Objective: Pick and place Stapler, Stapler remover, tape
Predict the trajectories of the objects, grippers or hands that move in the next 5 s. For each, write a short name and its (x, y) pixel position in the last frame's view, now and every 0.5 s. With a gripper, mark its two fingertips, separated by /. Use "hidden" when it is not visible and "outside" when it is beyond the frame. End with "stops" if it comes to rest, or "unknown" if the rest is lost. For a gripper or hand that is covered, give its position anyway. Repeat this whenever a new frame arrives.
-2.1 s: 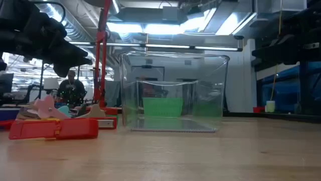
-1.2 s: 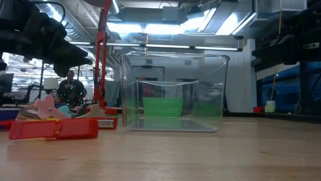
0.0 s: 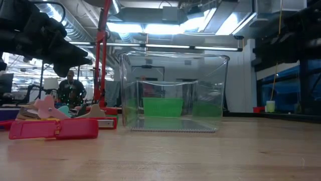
robot's left gripper: (90, 62)/(87, 56) (90, 62)/(87, 56) (90, 62)/(87, 56) (90, 62)/(87, 56) (90, 57)/(88, 50) (83, 57)/(79, 48) (79, 48)/(72, 38) (31, 67)/(21, 57) outside (6, 101)/outside (10, 121)/outside
robot's right gripper: (256, 64)/(255, 64) (255, 54)/(255, 56) (252, 69)/(252, 69) stops

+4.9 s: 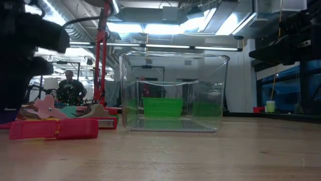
purple tape roll: (3, 118) (39, 82) (76, 47) (140, 1) (153, 12) (170, 38) (169, 55) (168, 72) (180, 61) (174, 67) (166, 90)
large clear plastic bin: (173, 92) (173, 92) (173, 92) (173, 92) (173, 92) (173, 92) (173, 92) (173, 92) (173, 92) (173, 92) (166, 92)
pink staple remover: (50, 108) (67, 112) (85, 116) (88, 117) stops
robot's left gripper: (14, 113)/outside (9, 124)/(5, 124) (71, 56)/(70, 52) outside (159, 7)/(161, 5) (179, 38)/(181, 37) (174, 70)/(175, 69) (175, 73)/(177, 72) (185, 61)/(185, 60) (178, 68)/(178, 67) (171, 102)/(172, 101)

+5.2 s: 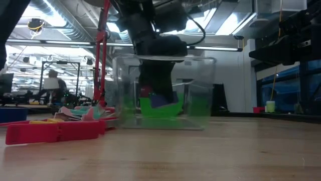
purple tape roll: (164, 100) (167, 91) (170, 83) (162, 98) (162, 112) (164, 118) stops
large clear plastic bin: (164, 93) (160, 93) (157, 93) stops
robot's left gripper: (169, 104)/(170, 103) (169, 103)/(171, 102) (172, 87)/(172, 86) (162, 107)/(162, 106) (161, 107)/(160, 104) (170, 71)/(171, 65) (159, 5)/outside outside outside outside outside

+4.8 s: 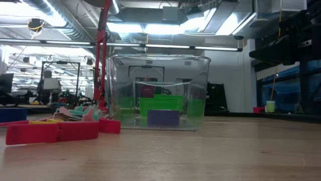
pink tape roll: hidden hidden hidden hidden hidden hidden (53, 37) (103, 31) (161, 36) (172, 66) (169, 86)
robot's left gripper: outside outside outside outside outside outside outside (108, 35)/(103, 31) (166, 38)/(165, 36) (181, 71)/(182, 69) (171, 90)/(173, 88)

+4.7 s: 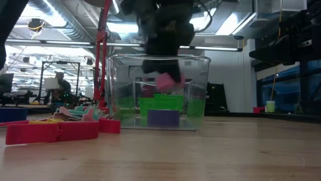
pink tape roll: (170, 82) (168, 89) (166, 97) (164, 103) stops
robot's left gripper: (175, 85)/(176, 83) (169, 97)/(171, 96) (168, 101)/(170, 100) (165, 103)/(167, 100) (168, 86)/(170, 82) (154, 40)/(154, 38) (99, 17)/(101, 15) (48, 32)/(50, 32) outside outside outside

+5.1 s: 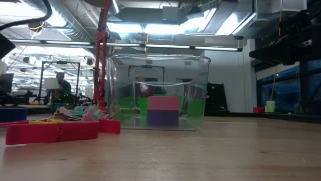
yellow tape roll: hidden hidden hidden hidden hidden hidden (147, 34) (166, 54) (171, 72) (164, 80) (162, 85)
robot's left gripper: outside outside outside outside (55, 59)/(55, 57) (120, 36)/(121, 34) (155, 30)/(155, 28) (162, 65)/(162, 63) (170, 73)/(171, 71) (168, 78)/(170, 75) (165, 89)/(167, 87)

